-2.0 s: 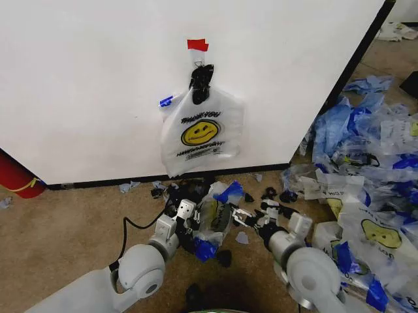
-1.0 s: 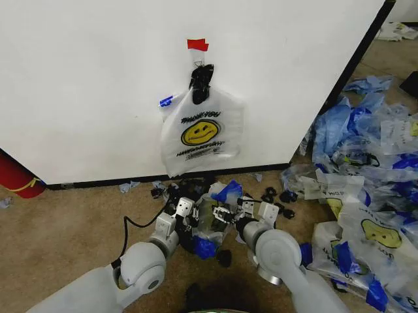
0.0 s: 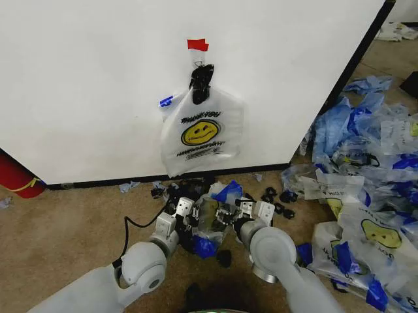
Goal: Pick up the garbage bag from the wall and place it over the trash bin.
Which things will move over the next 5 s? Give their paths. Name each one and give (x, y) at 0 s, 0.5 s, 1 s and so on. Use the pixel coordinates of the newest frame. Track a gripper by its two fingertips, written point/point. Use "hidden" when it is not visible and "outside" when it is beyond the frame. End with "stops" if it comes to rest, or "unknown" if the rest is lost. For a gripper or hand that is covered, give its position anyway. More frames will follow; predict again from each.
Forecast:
clear plastic bag with blue handles: (213, 218) (213, 218) (215, 217) (213, 213) (209, 209) (204, 205) (200, 202) (197, 200) (197, 201) (198, 204) (200, 207)
robot's left gripper: (200, 200)/(200, 200) (200, 199)/(200, 199) (200, 200)/(200, 200) (195, 192)/(195, 192) (185, 184)/(185, 184) (176, 179)/(176, 179) (165, 178)/(166, 178) (157, 178)/(157, 178) (150, 178)/(150, 178) (173, 180)/(173, 180) (164, 187)/(164, 187)
robot's right gripper: (234, 214)/(218, 209) (230, 211)/(226, 210) (232, 209)/(232, 209) stops

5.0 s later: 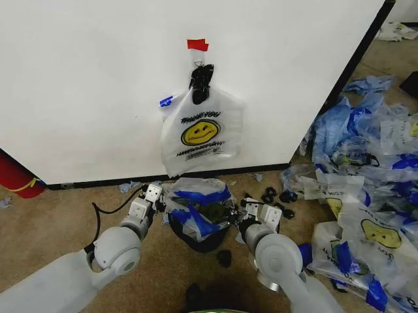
robot's left gripper: (164, 187)/(164, 187) (169, 194)/(169, 194) (170, 196)/(170, 196) (162, 191)/(162, 191) (171, 186)/(171, 186) (169, 189)/(169, 189) (178, 195)/(178, 195) (175, 191)/(179, 194) (163, 186)/(177, 195) (154, 185)/(171, 198) (146, 183)/(163, 196)

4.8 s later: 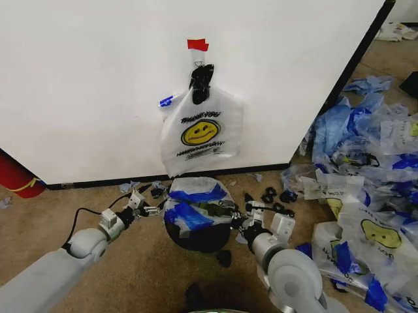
robot's left gripper: (151, 185)/(167, 198) (149, 179)/(165, 193) (143, 172)/(159, 188) (154, 176)/(166, 197) (177, 176)/(189, 202) (186, 174)/(200, 199) (188, 178)/(200, 204) (194, 183)/(201, 197) (197, 193)/(197, 193) (195, 188)/(195, 188) (186, 165)/(186, 165)
robot's right gripper: (231, 208)/(231, 208) (232, 208)/(232, 208) (232, 208)/(232, 208) (233, 208)/(233, 207) (235, 206)/(235, 206) (236, 205)/(235, 205) (235, 205)/(235, 205) (233, 205)/(233, 205) (233, 206)/(233, 206) (233, 213)/(233, 213) (233, 216)/(233, 216)

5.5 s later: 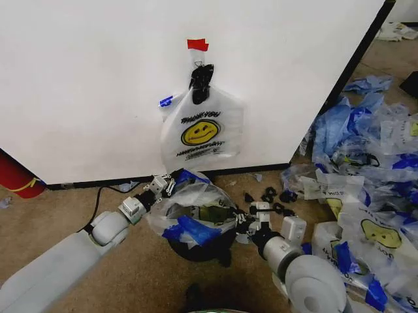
clear plastic bag with blue handles: (194, 210) (197, 209) (199, 207) (200, 203) (199, 207) (199, 205) (199, 205) (200, 204) (205, 196) (206, 190) (201, 187)
round black trash bin: (201, 222) (204, 218) (204, 215) (206, 209) (205, 214) (206, 211) (207, 211) (207, 210) (211, 201) (211, 195) (206, 192)
robot's left gripper: (181, 168)/(181, 168) (184, 175)/(184, 175) (184, 176)/(184, 176) (184, 176)/(184, 176) (185, 177)/(185, 177) (174, 170)/(182, 178) (170, 167)/(185, 184) (160, 167)/(171, 188) (140, 146)/(153, 169) (166, 150)/(181, 176) (192, 178)/(198, 209)
robot's right gripper: (234, 208)/(233, 208) (238, 203)/(238, 203) (238, 196)/(238, 196) (240, 188)/(239, 188) (237, 195)/(237, 195) (237, 193)/(237, 193) (238, 194)/(238, 194) (238, 193)/(238, 193) (240, 186)/(240, 186) (246, 181)/(246, 181) (243, 174)/(243, 174)

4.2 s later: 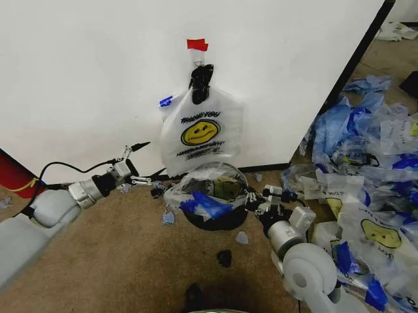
clear plastic bag with blue handles: (208, 191) (204, 188) (199, 186) (196, 185) (196, 185) (195, 185) (195, 185) (197, 186) (198, 188) stops
round black trash bin: (214, 196) (209, 193) (204, 191) (200, 189) (200, 189) (201, 190) (201, 189) (202, 188) (201, 186) stops
robot's left gripper: (146, 143)/(161, 166) (177, 160)/(190, 189) (195, 184)/(200, 214) (180, 177)/(186, 203) (176, 181)/(180, 203) (180, 190)/(181, 196) (181, 194)/(181, 194) (186, 201)/(186, 202) (200, 216)/(200, 216) (200, 227)/(200, 227) (197, 227)/(197, 227)
robot's right gripper: (245, 184)/(245, 184) (245, 177)/(245, 176) (238, 173)/(238, 173) (226, 176)/(226, 176) (227, 176)/(226, 176) (228, 177)/(228, 177) (228, 177)/(228, 177) (230, 174)/(230, 174) (228, 174)/(228, 174) (229, 169)/(229, 169) (232, 168)/(232, 168)

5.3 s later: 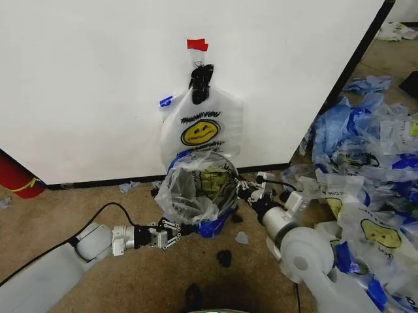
clear plastic bag with blue handles: (197, 192) (197, 192) (198, 192) (198, 192) (199, 193) (200, 196) (201, 197) (203, 197) (206, 196) (204, 198) (201, 201)
round black trash bin: (202, 188) (203, 188) (203, 189) (204, 189) (205, 191) (206, 194) (206, 196) (208, 196) (211, 194) (208, 197) (204, 200)
robot's left gripper: (197, 228)/(197, 228) (194, 228)/(194, 228) (194, 227)/(194, 227) (194, 224)/(194, 226) (183, 223)/(183, 239) (171, 209)/(171, 234) (129, 162)/(138, 183) (106, 97)/(134, 117) (169, 108)/(198, 133) (201, 164)/(214, 183) (201, 186)/(204, 191)
robot's right gripper: (235, 173)/(235, 173) (236, 174)/(236, 174) (237, 172)/(237, 172) (237, 176)/(237, 176) (238, 178)/(238, 178) (238, 180)/(238, 180) (237, 182)/(237, 182) (241, 182)/(241, 182) (243, 180)/(242, 180) (234, 177)/(233, 177) (230, 181)/(230, 181)

